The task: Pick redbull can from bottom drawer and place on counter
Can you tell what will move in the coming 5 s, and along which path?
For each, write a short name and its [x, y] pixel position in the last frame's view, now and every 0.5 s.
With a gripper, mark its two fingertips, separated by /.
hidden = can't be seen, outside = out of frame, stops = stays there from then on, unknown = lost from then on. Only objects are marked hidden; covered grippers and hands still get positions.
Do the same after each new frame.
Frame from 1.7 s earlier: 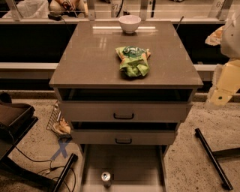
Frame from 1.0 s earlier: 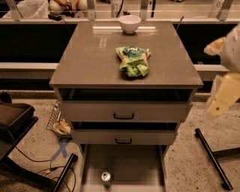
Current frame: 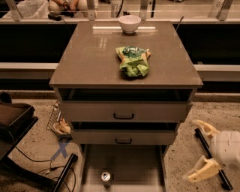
robot gripper: [194, 122]/[184, 178] [195, 123]/[186, 181] [179, 137]/[170, 185] [153, 156]/[146, 190] [137, 168]/[130, 190] [136, 166]/[128, 190] [133, 162]/[126, 190] [130, 159]/[123, 190] [126, 160]/[119, 190] [122, 162]/[115, 190] [116, 163]/[110, 190]

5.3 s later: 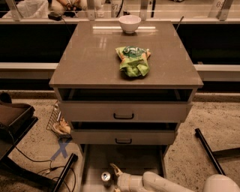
silver redbull can: [106, 179] [106, 183] [106, 184] [105, 184] [108, 180] [112, 173] [116, 167] [123, 156] [124, 149] [123, 139] [123, 120]
robot gripper: [111, 164]/[105, 190] [105, 172]/[103, 189] [102, 175]/[102, 188] [102, 175]/[101, 188] [104, 171]/[104, 183] [109, 164]/[107, 176] [113, 156]/[111, 169] [120, 145]/[117, 158] [121, 137]/[118, 150] [120, 126]/[117, 139] [120, 107]/[116, 119]

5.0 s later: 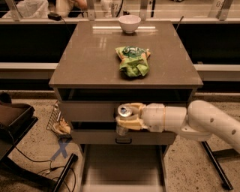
silver redbull can: [123, 120] [118, 99] [116, 83] [114, 81] [109, 75] [102, 62] [89, 56] [75, 58] [72, 53] [70, 50] [70, 50]
robot gripper: [120, 107]/[116, 119] [114, 85]/[110, 98] [112, 68]/[107, 81] [110, 65]/[105, 78] [105, 59]/[101, 72] [96, 46]/[92, 59] [83, 40]/[81, 53] [68, 43]/[67, 55] [65, 38]/[63, 50] [62, 35]/[60, 47] [62, 36]/[60, 48]

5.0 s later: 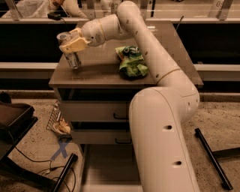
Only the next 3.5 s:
silver redbull can: [70, 50] [72, 53] [72, 54] [71, 55] stops
robot gripper: [62, 36]/[60, 48] [65, 38]/[63, 50] [66, 39]/[63, 51] [64, 38]/[61, 52] [65, 36]/[65, 58] [68, 32]/[69, 60] [72, 27]/[69, 52] [82, 7]/[78, 29]

